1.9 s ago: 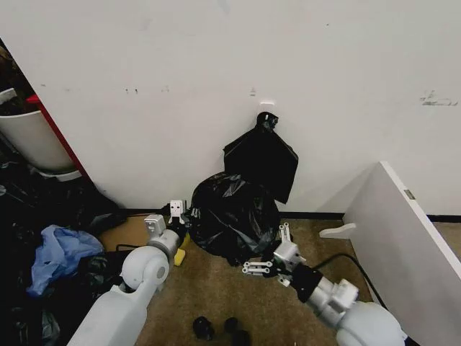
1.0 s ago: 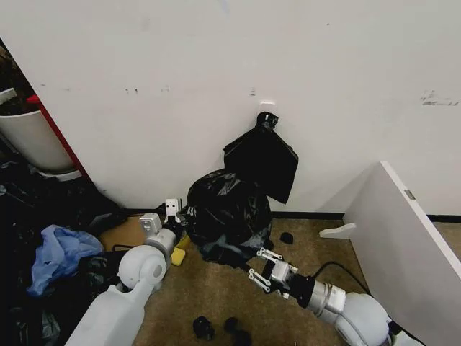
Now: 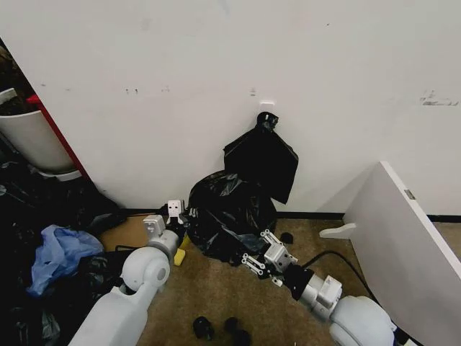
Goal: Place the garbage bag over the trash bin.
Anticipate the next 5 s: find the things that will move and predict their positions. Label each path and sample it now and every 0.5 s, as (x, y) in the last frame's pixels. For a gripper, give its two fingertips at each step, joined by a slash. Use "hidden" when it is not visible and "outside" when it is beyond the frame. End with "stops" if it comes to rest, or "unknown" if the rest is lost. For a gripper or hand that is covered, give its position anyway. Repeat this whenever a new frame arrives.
black garbage bag: (233, 216) (232, 213) (229, 210) (236, 220) (228, 217) (230, 215) (234, 208) (239, 197) (222, 197) (232, 206) (261, 223)
white trash bin: (233, 216) (232, 213) (230, 210) (237, 219) (230, 220) (232, 217) (236, 209) (240, 198) (223, 199) (233, 207) (260, 222)
robot's left gripper: (197, 202)/(197, 202) (198, 198)/(198, 198) (196, 196)/(196, 196) (206, 205)/(206, 205) (196, 217)/(197, 217) (196, 211)/(196, 211) (203, 206)/(203, 206) (207, 201)/(207, 200) (192, 197)/(192, 196) (199, 200)/(200, 199) (230, 214)/(231, 214)
robot's right gripper: (242, 227)/(231, 241) (246, 234)/(236, 248) (234, 252)/(234, 252) (244, 261)/(244, 261) (265, 238)/(265, 238) (267, 241)/(267, 241) (261, 259)/(261, 259) (288, 232)/(278, 241) (286, 229)/(267, 258) (277, 207)/(259, 218) (273, 220)/(270, 221)

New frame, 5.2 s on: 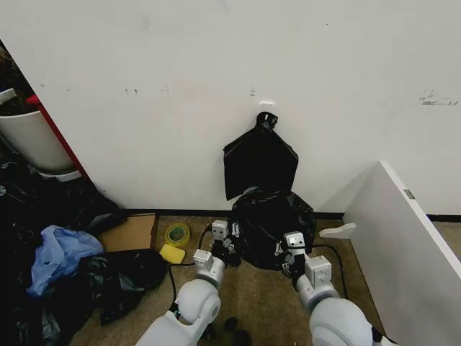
black garbage bag: (272, 229) (279, 230) (282, 236) (277, 236) (272, 229) (276, 231) (279, 234) (280, 236) (279, 238) (278, 240) (274, 234)
white trash bin: (272, 228) (279, 228) (281, 235) (277, 235) (272, 226) (276, 228) (279, 231) (280, 234) (279, 236) (278, 238) (274, 231)
robot's left gripper: (236, 213)/(237, 213) (244, 211)/(244, 211) (246, 216)/(247, 216) (242, 216)/(243, 216) (237, 209)/(238, 209) (240, 208)/(241, 208) (240, 210)/(240, 210) (243, 215)/(244, 215) (241, 215)/(242, 216) (242, 219)/(243, 219) (239, 211)/(239, 211)
robot's right gripper: (275, 231)/(275, 231) (282, 224)/(282, 224) (285, 216)/(285, 216) (281, 209)/(281, 209) (275, 232)/(274, 232) (280, 228)/(280, 228) (275, 217)/(275, 217) (276, 210)/(276, 210) (273, 210)/(273, 210) (278, 200)/(278, 200) (267, 207)/(266, 208)

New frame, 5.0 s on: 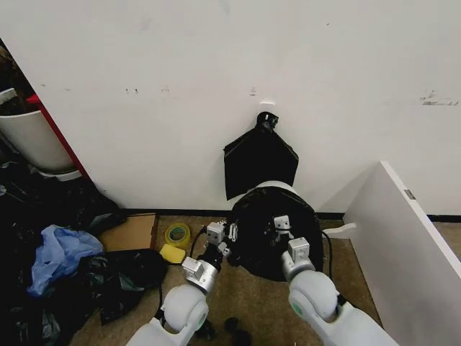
black garbage bag: (274, 234) (272, 227) (270, 224) (249, 218) (233, 207) (222, 199) (225, 204) (225, 203) (226, 203) (232, 206) (227, 195)
white trash bin: (274, 231) (272, 221) (270, 220) (249, 218) (234, 208) (222, 200) (225, 205) (225, 203) (226, 204) (233, 207) (228, 195)
robot's left gripper: (239, 211)/(239, 211) (235, 204)/(236, 204) (232, 204)/(232, 204) (215, 210)/(215, 210) (185, 206)/(185, 205) (189, 206)/(190, 205) (193, 211)/(193, 210) (192, 209)/(192, 209) (193, 210)/(194, 209) (199, 211)/(200, 211) (193, 202)/(194, 202)
robot's right gripper: (267, 207)/(266, 208) (272, 228)/(272, 228) (271, 212)/(271, 212) (254, 203)/(239, 211) (305, 205)/(273, 207) (290, 213)/(263, 211) (302, 202)/(274, 199) (293, 197)/(264, 200) (293, 192)/(263, 196) (309, 198)/(281, 197) (309, 206)/(283, 203)

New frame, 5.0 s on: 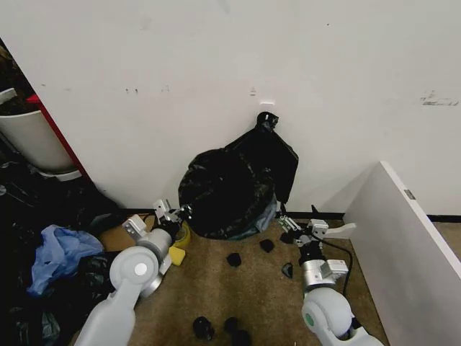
black garbage bag: (227, 195) (224, 190) (223, 190) (228, 195) (241, 211) (244, 236) (247, 256) (247, 259) (251, 259) (249, 246) (243, 241)
white trash bin: (228, 195) (225, 192) (225, 192) (228, 195) (241, 211) (247, 228) (252, 242) (251, 242) (255, 246) (251, 240) (243, 240)
robot's left gripper: (193, 202)/(194, 202) (191, 199)/(191, 199) (193, 202)/(194, 201) (193, 201)/(194, 201) (204, 201)/(205, 201) (213, 209)/(213, 209) (224, 220)/(224, 221) (227, 221)/(227, 221) (230, 223)/(230, 224) (222, 215)/(222, 215) (213, 218)/(213, 218)
robot's right gripper: (309, 206)/(283, 203) (285, 212)/(261, 212) (292, 212)/(267, 215) (296, 206)/(273, 215) (328, 187)/(304, 196) (312, 186)/(289, 197) (291, 205)/(275, 229) (288, 210)/(273, 237) (307, 194)/(286, 213) (306, 191)/(287, 213) (315, 178)/(284, 194)

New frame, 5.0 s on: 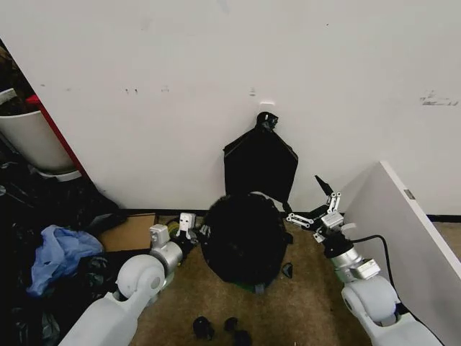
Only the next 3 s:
black garbage bag: (243, 241) (243, 278) (241, 281) stops
white trash bin: (243, 240) (243, 278) (241, 281) stops
robot's left gripper: (213, 218)/(213, 218) (212, 256)/(213, 256) (205, 258)/(214, 258) (181, 245)/(205, 245) (173, 191)/(204, 195) (163, 193)/(195, 193) (160, 195)/(191, 193)
robot's right gripper: (315, 178)/(284, 194) (310, 182)/(279, 199) (309, 185)/(278, 202) (317, 184)/(286, 197) (339, 188)/(307, 190) (357, 208)/(322, 205) (357, 206)/(323, 204)

